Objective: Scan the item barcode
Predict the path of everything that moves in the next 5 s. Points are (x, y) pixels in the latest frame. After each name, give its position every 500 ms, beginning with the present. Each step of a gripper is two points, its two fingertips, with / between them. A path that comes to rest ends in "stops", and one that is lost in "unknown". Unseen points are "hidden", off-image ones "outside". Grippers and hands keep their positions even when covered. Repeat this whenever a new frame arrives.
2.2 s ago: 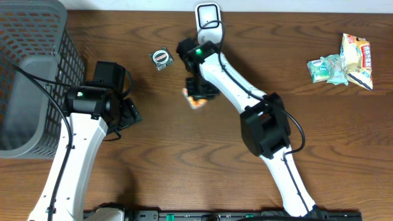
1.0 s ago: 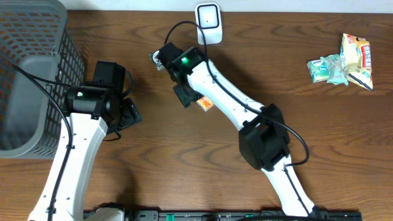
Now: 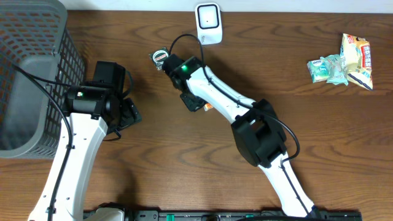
small orange packet: (204, 101) (198, 104) (192, 107) (209, 109) (209, 109) (209, 109) (209, 109) (209, 109) (209, 110) (209, 110) (212, 97)
robot's right gripper: (204, 103)/(204, 102) (194, 102)/(194, 102) (193, 109)/(193, 109) (223, 104)/(229, 105) (215, 104)/(228, 104) (204, 108)/(227, 103) (206, 106)/(229, 101) (207, 107)/(219, 104) (207, 113)/(218, 110) (211, 112)/(211, 112) (214, 98)/(214, 98)

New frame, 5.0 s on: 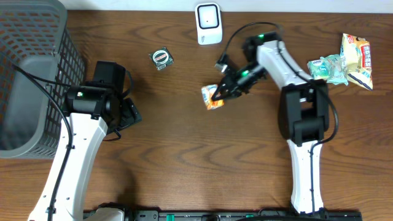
small orange packet: (212, 97) (221, 87) (229, 77) (228, 74) (222, 74) (220, 73) (219, 72) (219, 72) (219, 73) (220, 68) (217, 34)
robot's right gripper: (214, 98)/(214, 98) (229, 88)/(229, 88) (233, 78)/(233, 78) (230, 76)/(230, 76) (222, 79)/(222, 79) (220, 76)/(220, 76) (220, 75)/(220, 75) (220, 75)/(220, 75) (218, 77)/(218, 77) (222, 73)/(222, 73) (225, 35)/(225, 35)

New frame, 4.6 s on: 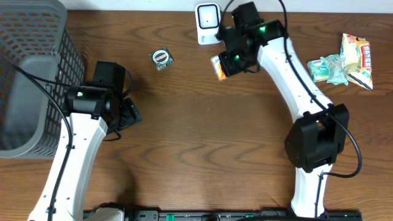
small orange packet: (220, 67) (216, 25) hidden (206, 12) (206, 13) hidden hidden (321, 52) stops
robot's right gripper: (225, 65)/(225, 65) (224, 29)/(224, 29) (217, 2)/(217, 2) (214, 12)/(214, 12) (213, 17)/(213, 17) (230, 13)/(230, 13) (317, 37)/(317, 37) (329, 54)/(354, 51) (295, 46)/(325, 42) (224, 39)/(247, 30) (174, 23)/(198, 16)

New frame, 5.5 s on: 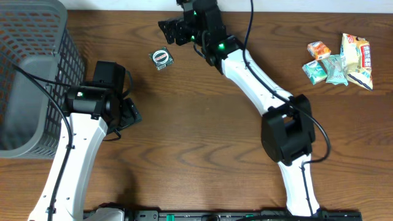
robot's right gripper: (161, 25)/(182, 17) (150, 51)/(167, 36) (153, 62)/(169, 47) (152, 64)/(168, 50) (154, 66)/(169, 53) (154, 66)/(169, 54) (156, 67)/(169, 57) (159, 68)/(169, 61) (170, 78)/(180, 71) (188, 97)/(207, 82) (169, 86)/(190, 70)

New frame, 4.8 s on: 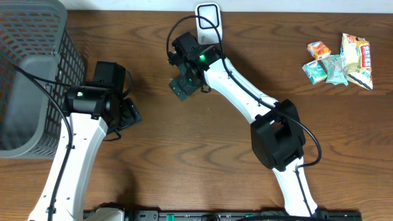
dark packet with round white label: hidden (184, 85) hidden hidden hidden (202, 16) hidden (208, 8) (208, 8) hidden hidden
robot's right gripper: (177, 92)/(198, 76) (166, 83)/(187, 67) (172, 90)/(190, 78) (176, 88)/(188, 80) (177, 84)/(189, 77) (196, 25)/(210, 21) outside (201, 5)/(215, 3) (201, 9)/(215, 7) (202, 8)/(216, 5) (278, 3)/(294, 5)

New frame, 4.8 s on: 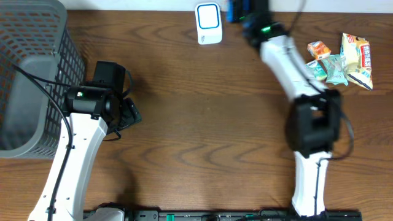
robot's right gripper: outside (317, 32)/(334, 36) (327, 45)/(358, 54) (316, 31)/(350, 40) (287, 56)/(325, 59) (298, 106)/(338, 108) (296, 142)/(335, 143) (296, 146)/(335, 147) (295, 143)/(333, 145) (291, 138)/(328, 137) (285, 134)/(320, 133)

